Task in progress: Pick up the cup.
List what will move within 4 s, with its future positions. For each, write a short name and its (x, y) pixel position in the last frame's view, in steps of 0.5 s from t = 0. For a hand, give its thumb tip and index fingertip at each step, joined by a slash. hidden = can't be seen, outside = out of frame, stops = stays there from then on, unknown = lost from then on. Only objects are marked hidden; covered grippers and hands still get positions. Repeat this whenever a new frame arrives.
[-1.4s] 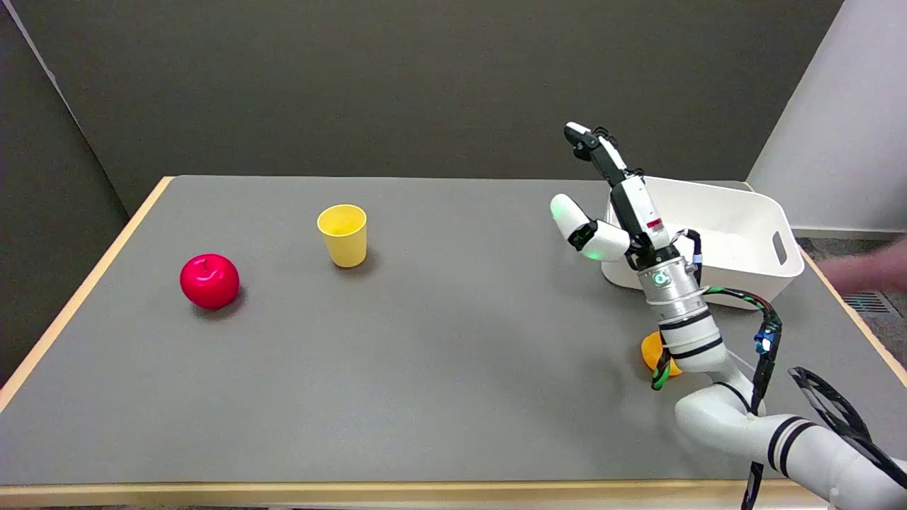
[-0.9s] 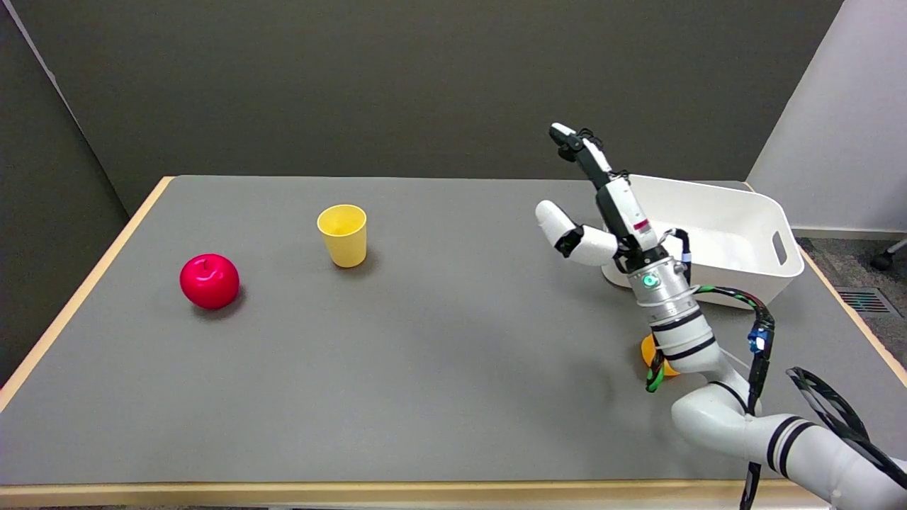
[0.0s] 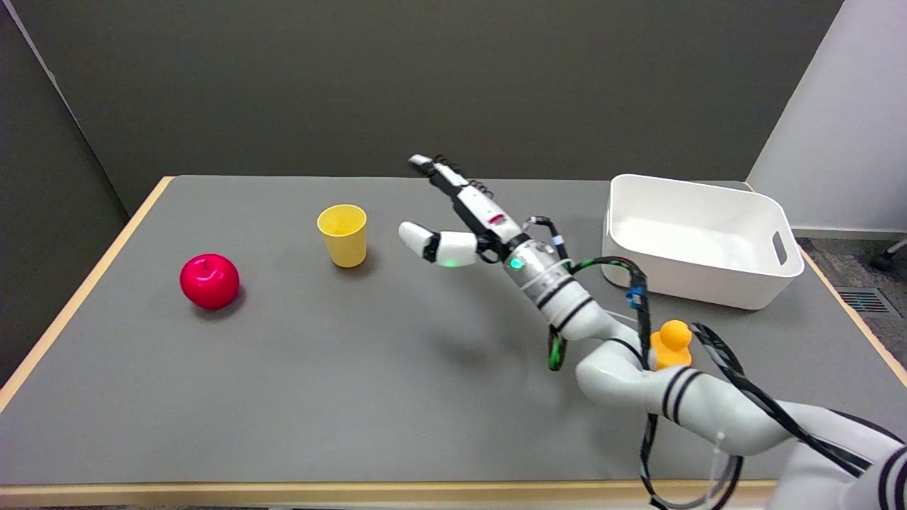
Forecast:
yellow plastic cup: (343, 235) (343, 235) (343, 235) (343, 235) (343, 235) (345, 235) (353, 232) (361, 230) (367, 228)
white five-fingered robot hand: (402, 229)/(412, 162) (359, 239)/(355, 175) (332, 258)/(317, 194) (325, 267)/(306, 206) (342, 263)/(324, 211) (353, 261)/(339, 214) (359, 255)/(349, 215) (366, 249)/(358, 216) (371, 244)/(366, 217)

